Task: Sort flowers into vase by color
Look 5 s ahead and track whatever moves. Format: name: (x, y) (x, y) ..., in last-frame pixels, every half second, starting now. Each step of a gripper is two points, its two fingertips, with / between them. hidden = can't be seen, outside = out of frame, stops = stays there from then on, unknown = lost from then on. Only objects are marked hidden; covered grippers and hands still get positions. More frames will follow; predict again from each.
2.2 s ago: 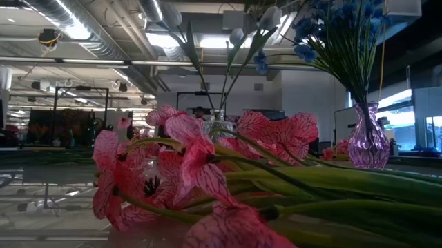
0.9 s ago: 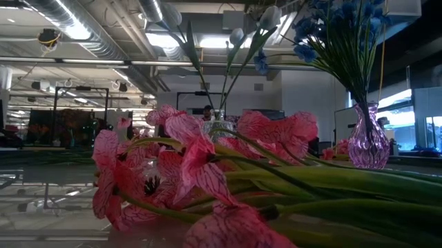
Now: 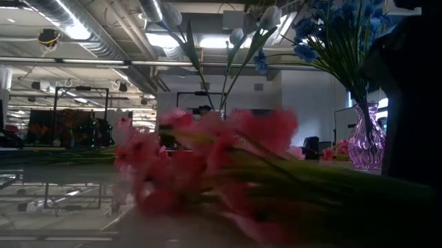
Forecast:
pink veined flower bunch: (259, 176) (282, 13) hidden hidden hidden hidden hidden hidden hidden hidden hidden
robot's right gripper: outside/(381, 234) outside outside outside outside outside outside outside outside outside outside

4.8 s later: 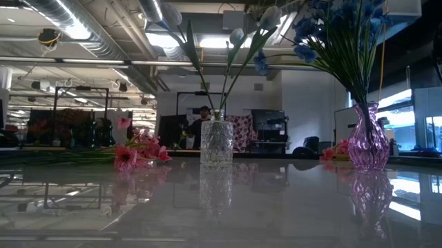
robot's right gripper: outside outside outside outside outside/(315, 8) (329, 60)/(340, 62) (336, 107)/(347, 106) (347, 139)/(359, 135) (347, 159)/(364, 153) (356, 155)/(357, 155) (330, 94)/(330, 95)

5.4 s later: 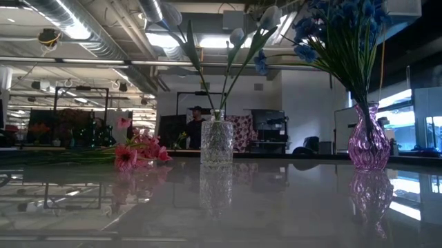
robot's right gripper: (327, 13)/(327, 13) outside outside outside outside outside outside outside outside outside outside

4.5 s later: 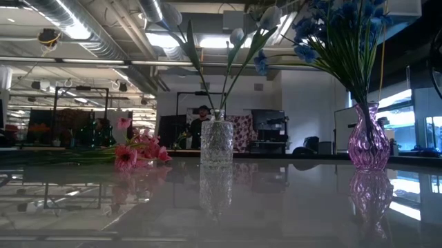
robot's left gripper: outside outside outside outside outside outside outside outside outside outside outside/(8, 155)

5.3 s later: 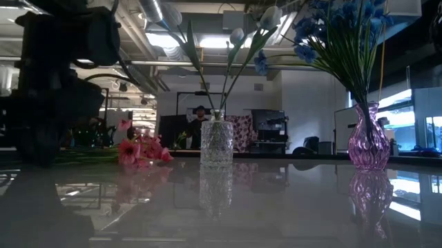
pink flower bunch: (110, 152) (128, 95) (145, 38) hidden hidden hidden hidden hidden hidden hidden hidden
robot's left gripper: (29, 162)/(45, 166) (57, 166)/(61, 166) (76, 30)/(76, 29) outside outside outside outside outside outside outside outside

